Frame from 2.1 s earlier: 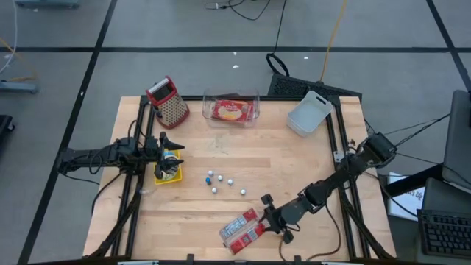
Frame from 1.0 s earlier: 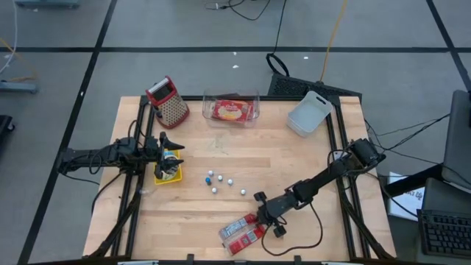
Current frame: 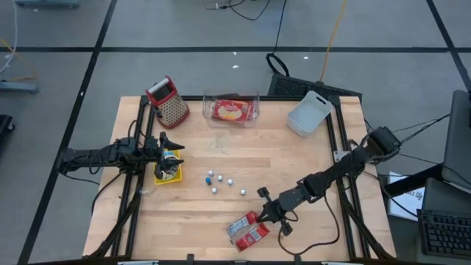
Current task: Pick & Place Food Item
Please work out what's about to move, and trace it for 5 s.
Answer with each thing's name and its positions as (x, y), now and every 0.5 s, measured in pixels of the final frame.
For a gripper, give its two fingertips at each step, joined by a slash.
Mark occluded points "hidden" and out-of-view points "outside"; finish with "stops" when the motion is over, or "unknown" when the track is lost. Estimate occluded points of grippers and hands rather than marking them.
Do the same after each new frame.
red and clear food packet: (248, 231) (251, 227) (244, 206) (235, 166) (234, 126) (232, 108) (224, 103) (225, 106) (230, 108) stops
robot's right gripper: (256, 223)/(256, 223) (258, 222)/(258, 222) (251, 200)/(251, 200) (240, 157)/(240, 157) (240, 116)/(240, 116) (229, 95)/(229, 95) (224, 87)/(224, 87) (228, 94)/(228, 94) (238, 96)/(238, 96) (244, 97)/(245, 94) (243, 107)/(246, 100)

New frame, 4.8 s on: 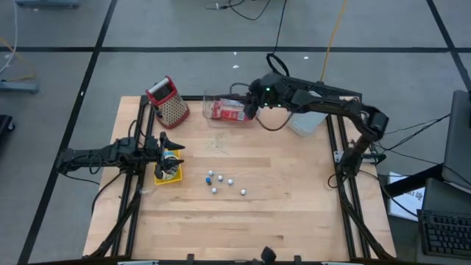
small white-capped bottle: (243, 192) (243, 192) (243, 192) (243, 192) (243, 192) (243, 192) (242, 191) (241, 188) (240, 177) stops
robot's left gripper: (185, 148)/(184, 161) (185, 148)/(184, 161) (185, 148)/(184, 161) (185, 148)/(184, 161) (185, 148)/(184, 161) (185, 148)/(184, 161) (185, 148)/(184, 161) (182, 144)/(180, 155) (184, 142)/(182, 151) (202, 150)/(202, 162) (230, 161)/(231, 175)
robot's right gripper: (241, 100)/(246, 94) (263, 135)/(264, 127) (281, 187)/(277, 178) (262, 196)/(262, 187) (253, 199)/(254, 191) (242, 194)/(244, 185) (240, 194)/(241, 188) (236, 191)/(236, 188) (236, 177)/(236, 174) stops

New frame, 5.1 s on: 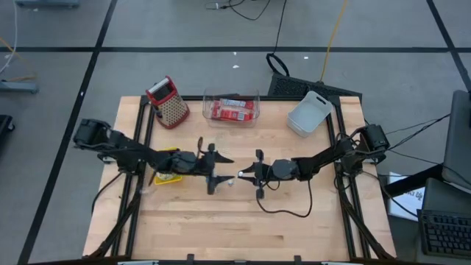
small white-capped bottle: (241, 174) (244, 167) (267, 142) (289, 122) hidden hidden hidden (300, 121) hidden (300, 121) (300, 121)
robot's left gripper: (234, 162)/(234, 176) (237, 163)/(237, 177) (213, 140)/(217, 153) (198, 136)/(203, 147) (198, 135)/(203, 147) (198, 135)/(203, 147) (198, 135)/(203, 147) (198, 135)/(203, 147) (198, 136)/(203, 147) (203, 158)/(205, 171) (205, 170)/(208, 183)
robot's right gripper: (238, 176)/(238, 172) (241, 168)/(242, 165) (262, 144)/(263, 141) (288, 118)/(290, 116) (303, 112)/(305, 111) (306, 112)/(308, 111) (304, 112)/(309, 111) (297, 110)/(304, 108) (277, 136)/(278, 130) (275, 157)/(275, 150) (275, 160)/(275, 153)

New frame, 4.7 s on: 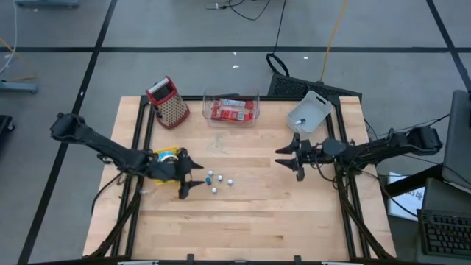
small blue-capped bottle: (208, 181) (208, 181) (208, 181) (208, 181) (210, 180) (216, 181) (227, 171) (229, 167) stops
robot's left gripper: (204, 168)/(205, 182) (208, 172)/(210, 185) (209, 176)/(211, 187) (210, 178)/(211, 185) (210, 177)/(211, 181) (217, 178)/(218, 182) (229, 167)/(230, 171) (232, 163)/(232, 167) stops
robot's right gripper: (275, 159)/(275, 151) (275, 160)/(275, 153) (275, 160)/(275, 153) (275, 160)/(275, 153) (275, 160)/(274, 153) (275, 160)/(274, 153) (271, 162)/(270, 154) (242, 169)/(242, 160) (228, 173)/(229, 160) (228, 170)/(229, 162) (228, 168)/(228, 165)

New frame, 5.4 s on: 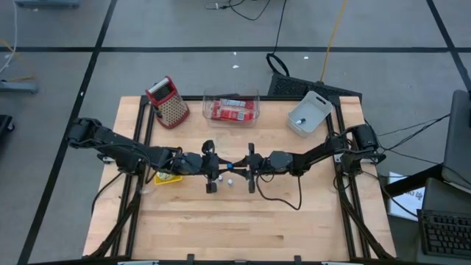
small blue-capped bottle: (230, 166) (228, 164) (229, 162) (233, 158) (237, 155) (249, 140) (266, 126) (288, 113) (294, 113) (297, 115) (300, 116)
robot's left gripper: (232, 163)/(233, 167) (230, 159)/(230, 163) (230, 160)/(231, 167) (227, 149)/(228, 167) (217, 143)/(220, 160) (214, 139)/(219, 155) stops
robot's right gripper: (228, 168)/(228, 165) (228, 167)/(228, 164) (229, 169)/(229, 166) (229, 167)/(229, 164) (234, 157)/(234, 155) (248, 141)/(248, 138) (263, 127)/(264, 125) (286, 115)/(287, 114) (298, 110)/(300, 109) (300, 112)/(302, 111) (298, 113)/(303, 112)

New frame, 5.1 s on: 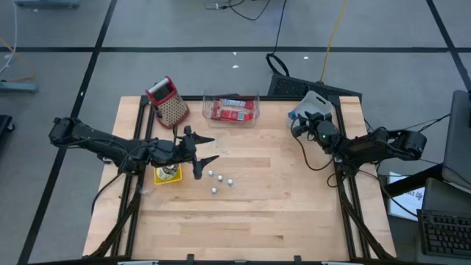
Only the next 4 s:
small white-capped bottle: (210, 174) (210, 174) (210, 174) (210, 174) (210, 174) hidden hidden hidden (230, 165)
robot's left gripper: (215, 139)/(220, 155) (215, 139)/(219, 155) (215, 139)/(219, 155) (208, 158)/(210, 173) (210, 166)/(212, 180) (212, 166)/(214, 179) (212, 168)/(213, 177) (215, 169)/(215, 172) (231, 161)/(231, 165)
robot's right gripper: (298, 114)/(304, 112) (293, 110)/(298, 107) (277, 136)/(277, 130) (274, 151)/(274, 145) (274, 151)/(273, 145) (274, 151)/(273, 145) (273, 152)/(273, 145) (273, 151)/(273, 145) (259, 166)/(258, 158)

